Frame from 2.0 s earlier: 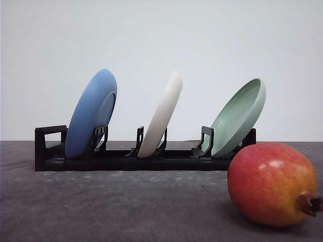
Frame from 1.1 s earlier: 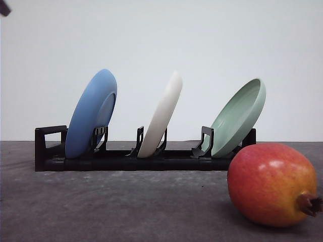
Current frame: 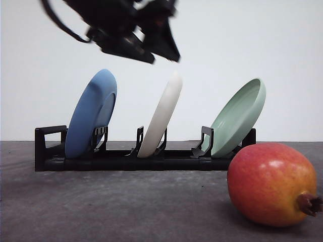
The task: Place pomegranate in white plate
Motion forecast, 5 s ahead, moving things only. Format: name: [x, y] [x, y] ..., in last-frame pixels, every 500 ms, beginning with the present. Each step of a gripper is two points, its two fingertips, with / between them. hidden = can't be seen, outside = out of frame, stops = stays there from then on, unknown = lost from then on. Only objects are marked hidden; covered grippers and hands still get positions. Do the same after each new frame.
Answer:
white plate: [160, 115] [160, 115] [159, 115] [148, 85] [137, 54] [123, 39] [95, 84] [97, 139] [106, 176] [102, 194] [102, 194]
robot's left gripper: [162, 58]/[177, 57] [174, 94]/[191, 95] [182, 99]/[184, 99] [184, 93]/[184, 93] [177, 30]/[178, 30] outside [75, 28]/[75, 28] [101, 145]/[101, 146] [95, 196]/[92, 202] [77, 191]/[65, 217] [64, 91]/[73, 83]

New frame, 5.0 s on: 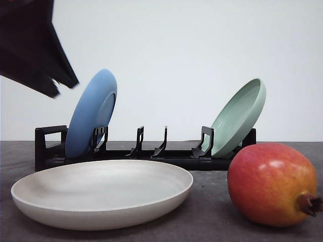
red pomegranate: [273, 185] [273, 185] [273, 185] [273, 185] [273, 185] [267, 177] [225, 160] [147, 158] [117, 165] [114, 167] [113, 167]
robot's left gripper: [64, 91]/[73, 83] outside/[17, 61] outside/[3, 53] outside/[1, 54] outside/[1, 54] outside/[1, 54] outside/[1, 55] outside/[1, 55] stops
robot's right gripper: outside outside [307, 69]/outside [256, 126]/[309, 142] [240, 175]/[296, 183] [246, 203]/[289, 209] [195, 149]/[231, 159] [111, 162]/[145, 166] [88, 183]/[123, 185] [85, 179]/[130, 180] [100, 114]/[141, 129]

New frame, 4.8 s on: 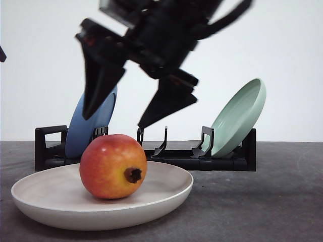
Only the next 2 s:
robot's right gripper: [82, 135]/[125, 143] [135, 103]/[171, 121] [237, 75]/[267, 92] [278, 58]/[309, 73] [294, 65]/[294, 65]

